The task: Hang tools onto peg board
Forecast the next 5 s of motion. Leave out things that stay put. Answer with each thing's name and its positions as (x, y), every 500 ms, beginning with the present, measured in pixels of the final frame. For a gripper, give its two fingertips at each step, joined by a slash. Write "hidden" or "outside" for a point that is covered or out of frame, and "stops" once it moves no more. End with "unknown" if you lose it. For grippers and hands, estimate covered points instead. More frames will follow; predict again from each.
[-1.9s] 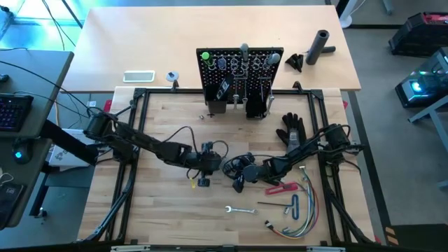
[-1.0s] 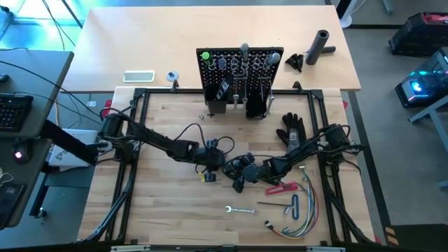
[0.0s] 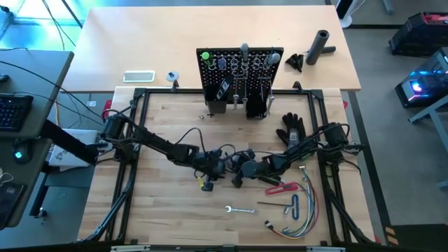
robot's left gripper: (226, 173)/(225, 177) (223, 167)/(223, 171) (219, 159)/(219, 163) (222, 159)/(221, 163) (222, 159)/(221, 163) (222, 159)/(221, 163) (222, 159)/(221, 163) (222, 161)/(221, 165) (235, 138)/(236, 142) (242, 124)/(243, 128) (252, 116)/(254, 120)
robot's right gripper: (229, 168)/(229, 167) (230, 171)/(230, 170) (235, 166)/(236, 166) (257, 139)/(257, 139) (255, 125)/(255, 124) (254, 121)/(254, 120) (254, 119)/(255, 118) stops

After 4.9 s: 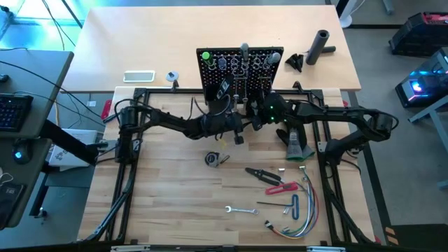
robot's left gripper: (251, 117)/(252, 121) (250, 111)/(252, 115) (250, 111)/(251, 115) (249, 111)/(250, 115) (249, 111)/(250, 115) (249, 121)/(249, 124) (245, 132)/(245, 136) (244, 145)/(244, 148) (243, 161)/(243, 164) (245, 168)/(244, 172) (246, 168)/(245, 172)
robot's right gripper: (254, 117)/(254, 117) (255, 116)/(255, 116) (255, 117)/(256, 116) (255, 117)/(257, 116) (254, 122)/(256, 120) (250, 135)/(252, 133) (253, 150)/(254, 147) (263, 166)/(263, 163) (278, 169)/(280, 166) (281, 177)/(287, 174) (277, 174)/(284, 171)

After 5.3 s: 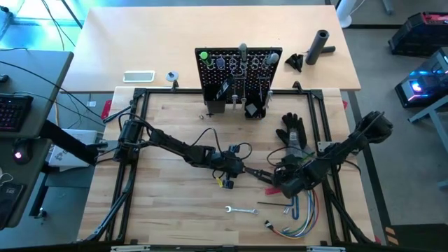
robot's left gripper: (246, 168)/(245, 172) (246, 168)/(245, 172) (246, 168)/(245, 172) (246, 168)/(245, 172) (246, 168)/(245, 172) (246, 168)/(245, 172) (245, 168)/(244, 171) (238, 161)/(237, 165) (224, 150)/(224, 153) (218, 155)/(218, 159) (220, 160)/(220, 164)
robot's right gripper: (275, 174)/(282, 172) (280, 177)/(286, 171) (276, 171)/(281, 164) (274, 171)/(279, 163) (275, 172)/(279, 164) (276, 173)/(279, 166) (277, 171)/(278, 167) (271, 164)/(274, 160) (260, 142)/(263, 139) (254, 117)/(257, 114) (254, 108)/(257, 106)

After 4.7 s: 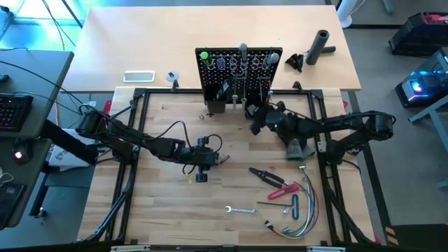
robot's left gripper: (218, 159)/(218, 163) (220, 160)/(220, 164) (222, 160)/(221, 164) (222, 160)/(222, 164) (225, 164)/(225, 169) (226, 165)/(226, 169) (230, 169)/(229, 173) stops
robot's right gripper: (254, 111)/(257, 109) (254, 108)/(257, 105) (251, 111)/(256, 106) (250, 121)/(255, 114) (269, 157)/(273, 150) (297, 170)/(304, 165) (298, 172)/(306, 168) (297, 172)/(306, 169) (295, 171)/(303, 168) (295, 168)/(301, 166) (280, 167)/(284, 166)

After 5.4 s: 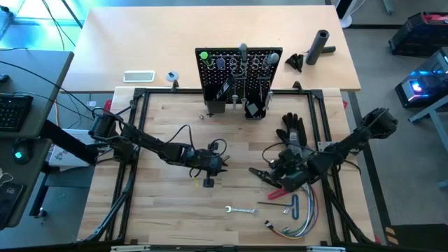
small gray square block: (252, 109) (252, 109) (252, 109) (252, 109) (252, 109) hidden hidden hidden hidden (252, 119) (252, 119)
robot's left gripper: (227, 167)/(227, 171) (226, 166)/(225, 170) (226, 167)/(226, 170) (227, 166)/(227, 170) (228, 166)/(228, 170) (229, 166)/(229, 170) (228, 167)/(228, 171) (228, 167)/(228, 171) (228, 168)/(228, 172) (231, 172)/(230, 176) (234, 177)/(233, 181)
robot's right gripper: (269, 164)/(272, 162) (258, 153)/(260, 150) (252, 129)/(255, 126) (253, 116)/(256, 113) (253, 110)/(256, 108) (251, 111)/(255, 108) (246, 107)/(249, 104) (247, 111)/(251, 108) (246, 113)/(252, 108) (248, 124)/(252, 118) (256, 155)/(258, 148)

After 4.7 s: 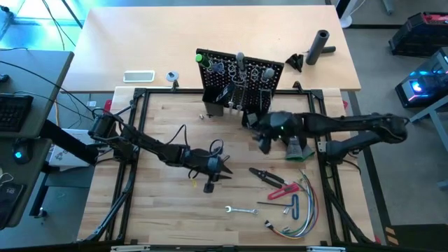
robot's left gripper: (233, 175)/(232, 179) (235, 175)/(234, 179) (233, 172)/(233, 176) (232, 170)/(231, 174) (232, 165)/(232, 169) (232, 163)/(232, 167) (232, 163)/(232, 167) (232, 161)/(232, 165) (232, 158)/(232, 162) stops
robot's right gripper: (251, 138)/(254, 132) (256, 151)/(259, 143) (260, 145)/(264, 138) (275, 130)/(280, 124) (268, 118)/(273, 113) (265, 110)/(270, 106) (264, 105)/(269, 101) (266, 99)/(272, 95) (266, 94)/(272, 90) (264, 96)/(270, 92) (267, 98)/(273, 93)

